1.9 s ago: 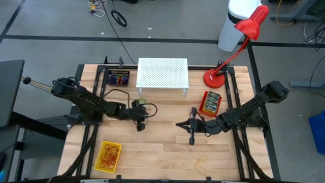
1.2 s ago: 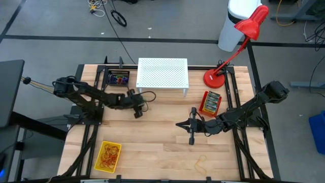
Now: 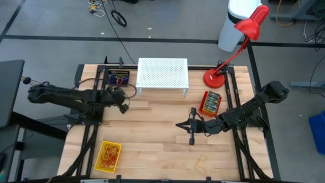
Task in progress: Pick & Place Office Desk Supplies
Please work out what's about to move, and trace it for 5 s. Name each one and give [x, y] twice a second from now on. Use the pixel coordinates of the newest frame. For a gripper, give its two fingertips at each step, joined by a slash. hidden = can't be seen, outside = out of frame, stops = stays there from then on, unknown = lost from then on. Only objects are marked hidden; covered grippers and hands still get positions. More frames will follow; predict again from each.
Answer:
robot's left gripper: [126, 98]/[127, 99] [119, 79]/[119, 79] [118, 76]/[121, 77] [133, 95]/[133, 96] [134, 112]/[134, 112] [136, 113]/[136, 113] [137, 113]/[137, 114] [138, 114]/[138, 114] [138, 114]/[138, 114] [140, 113]/[140, 116] [151, 118]/[151, 125]
robot's right gripper: [176, 125]/[176, 124] [175, 125]/[175, 125] [175, 127]/[175, 127] [175, 129]/[175, 129] [183, 136]/[183, 136] [198, 165]/[199, 160] [199, 164]/[198, 159] [200, 164]/[199, 160] [198, 159]/[198, 159] [173, 137]/[173, 136] [159, 122]/[159, 122]

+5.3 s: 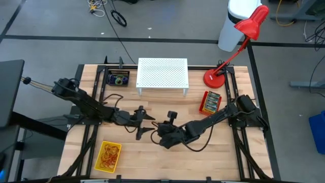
robot's left gripper: [155, 120]/[155, 129] [158, 123]/[158, 127] [153, 125]/[153, 125] [125, 145]/[125, 145] [110, 153]/[110, 154] [105, 155]/[105, 162] [133, 137]/[133, 138] [146, 116]/[146, 117] [137, 105]/[137, 105] [133, 99]/[133, 99] [127, 93]/[127, 93]
robot's right gripper: [158, 123]/[158, 123] [155, 124]/[155, 124] [158, 126]/[161, 120] [162, 123]/[162, 122] [161, 124]/[162, 123] [158, 123]/[158, 123] [157, 125]/[157, 124] [178, 112]/[178, 111] [197, 102]/[197, 102] [206, 97]/[206, 97] [206, 96]/[206, 96]

